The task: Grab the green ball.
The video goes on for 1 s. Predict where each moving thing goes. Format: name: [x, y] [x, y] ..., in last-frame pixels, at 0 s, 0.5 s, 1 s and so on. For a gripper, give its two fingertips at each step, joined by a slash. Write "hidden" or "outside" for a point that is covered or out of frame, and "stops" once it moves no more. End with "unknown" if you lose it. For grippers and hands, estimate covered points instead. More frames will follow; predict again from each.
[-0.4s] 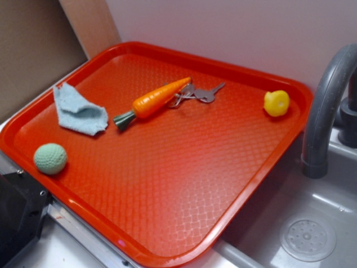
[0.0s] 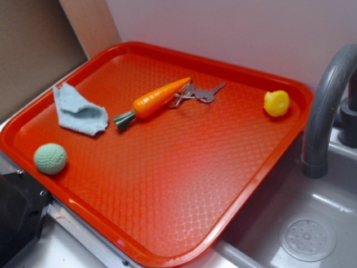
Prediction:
black robot gripper: outside [34, 116]/[3, 91] [55, 154]/[16, 127]

